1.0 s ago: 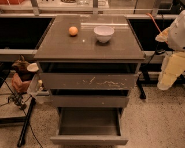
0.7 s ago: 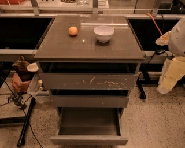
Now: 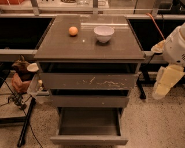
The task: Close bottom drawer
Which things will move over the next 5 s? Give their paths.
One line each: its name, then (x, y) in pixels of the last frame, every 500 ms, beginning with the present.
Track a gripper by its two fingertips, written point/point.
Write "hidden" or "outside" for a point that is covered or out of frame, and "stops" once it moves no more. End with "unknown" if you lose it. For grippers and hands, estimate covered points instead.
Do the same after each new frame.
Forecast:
robot gripper with yellow fingers: (152, 50)/(156, 97) (141, 74)/(144, 118) (138, 82)/(140, 125) (126, 96)/(125, 135) (120, 107)/(118, 141) (117, 117)/(113, 145) (113, 126)/(109, 147) (109, 132)/(106, 147) (108, 134)/(104, 147) (107, 140)/(103, 147) (105, 147)/(101, 147)

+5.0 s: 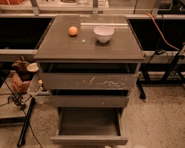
grey drawer: (90, 126) (90, 126) (90, 126) (90, 125) (90, 122) (90, 120) (90, 118) (90, 114) (90, 109) (90, 108) (90, 107)
robot gripper with yellow fingers: (105, 147)/(101, 147) (103, 145)/(100, 147) (101, 144)/(98, 147) (99, 142)/(96, 147) (97, 138)/(94, 147) (96, 134)/(93, 147) (95, 130)/(94, 147) (95, 125)/(93, 147) (95, 120)/(92, 144) (95, 119)/(91, 143) (96, 117)/(92, 141)

